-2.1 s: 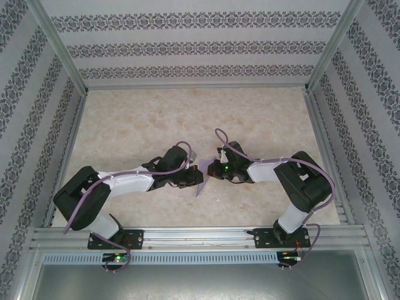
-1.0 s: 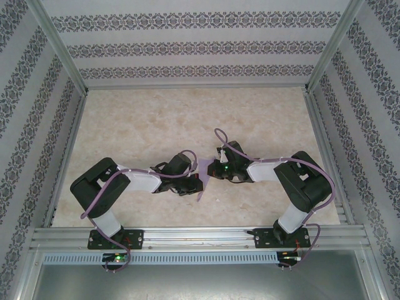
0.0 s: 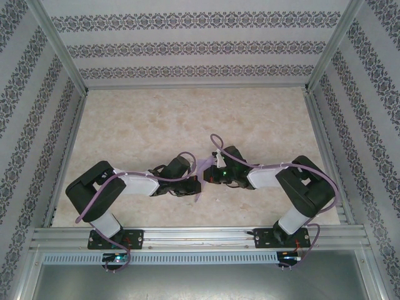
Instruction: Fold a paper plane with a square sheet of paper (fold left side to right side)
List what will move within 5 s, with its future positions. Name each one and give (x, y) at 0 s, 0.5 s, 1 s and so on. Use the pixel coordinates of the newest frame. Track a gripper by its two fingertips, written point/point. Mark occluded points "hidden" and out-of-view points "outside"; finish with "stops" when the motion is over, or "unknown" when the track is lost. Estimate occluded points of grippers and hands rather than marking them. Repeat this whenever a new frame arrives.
robot's right gripper: (203, 177)/(203, 177) (203, 175)/(203, 175) (206, 170)/(206, 170) (211, 165)/(211, 165) (220, 151)/(220, 151) (205, 173)/(205, 173) (199, 178)/(199, 178) stops

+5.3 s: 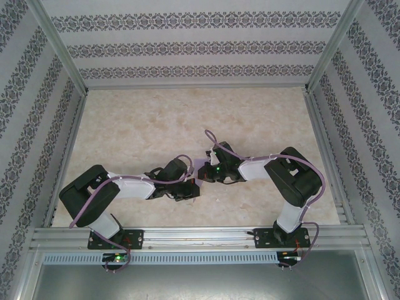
robot's left gripper: (200, 195)/(200, 194) (199, 195)/(199, 195) (198, 196)/(198, 196) (197, 196)/(197, 196) (192, 199)/(192, 199) (200, 192)/(200, 192) (201, 193)/(201, 193) (199, 196)/(200, 196) (195, 201)/(195, 200) (192, 198)/(192, 198) (198, 191)/(198, 190)

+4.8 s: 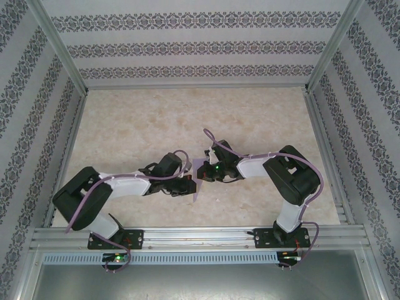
robot's left gripper: (197, 191)/(197, 191) (196, 191)/(196, 191) (195, 191)/(196, 191) (200, 184)/(200, 184) (203, 184)/(203, 184) (201, 189)/(201, 189) (197, 197)/(197, 197) (197, 201)/(197, 201) (195, 203)/(195, 203) (180, 174)/(186, 174) (162, 165)/(170, 165)
robot's right gripper: (197, 178)/(197, 178) (197, 177)/(197, 177) (203, 168)/(203, 168) (204, 168)/(204, 168) (205, 167)/(205, 167) (205, 167)/(205, 167) (205, 167)/(205, 167) (205, 167)/(205, 167) (205, 167)/(205, 167) (206, 158)/(216, 159) (193, 170)/(209, 168)

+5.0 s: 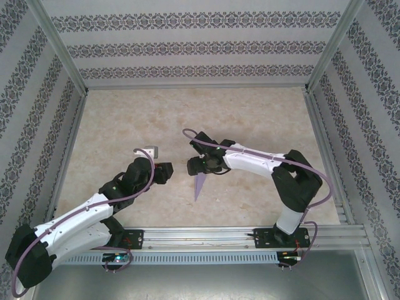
purple folded paper: (201, 172) (201, 173) (207, 163) (197, 160) (197, 164) (200, 168) stops
robot's left gripper: (162, 164)/(170, 165) (158, 166)/(167, 166) (154, 162)/(166, 162) (143, 155)/(157, 153) (143, 156)/(157, 153) (142, 157)/(156, 154) (143, 158)/(158, 154) (141, 157)/(157, 153) stops
robot's right gripper: (193, 170)/(209, 168) (201, 173)/(207, 172) (213, 163)/(213, 163) (207, 158)/(207, 158) (202, 168)/(202, 168) (206, 170)/(206, 170) (207, 169)/(212, 171) (203, 171)/(212, 172) (196, 176)/(206, 177) (196, 177)/(203, 178) (197, 179)/(201, 179)

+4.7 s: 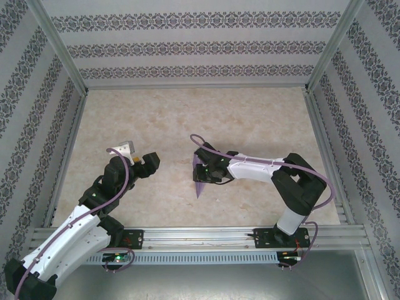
purple folded paper: (199, 171) (199, 171) (204, 168) (223, 161) (226, 159) (224, 159) (222, 157) (219, 149) (217, 146) (221, 146) (222, 146)
robot's left gripper: (139, 158)/(155, 155) (138, 159)/(155, 154) (138, 159)/(155, 155) (138, 159)/(155, 155) (142, 161)/(162, 159) (143, 161)/(162, 159) (142, 161)/(161, 158) (142, 161)/(161, 158) (142, 160)/(161, 157) (142, 159)/(161, 156) (134, 151)/(154, 147)
robot's right gripper: (197, 178)/(202, 179) (197, 179)/(201, 179) (204, 179)/(204, 179) (227, 166)/(227, 166) (228, 168)/(228, 168) (225, 168)/(228, 168) (223, 166)/(229, 166) (218, 154)/(225, 154) (218, 154)/(225, 154) (217, 152)/(226, 152) (221, 149)/(238, 149)

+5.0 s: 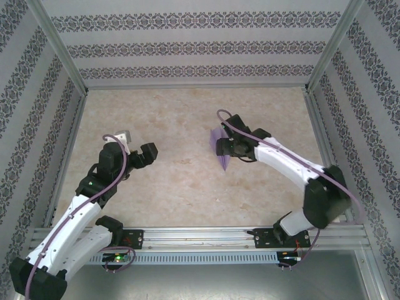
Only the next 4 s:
robot's left gripper: (133, 151)/(153, 146) (115, 146)/(137, 140) (109, 149)/(132, 144) (110, 151)/(133, 147) (110, 152)/(132, 148) (114, 152)/(136, 150) (123, 142)/(144, 144) (120, 136)/(141, 137) (120, 137)/(141, 138)
robot's right gripper: (222, 149)/(238, 149) (255, 145)/(278, 150) (262, 148)/(285, 152) (265, 148)/(286, 151) (262, 138)/(283, 140) (260, 134)/(281, 135) stops

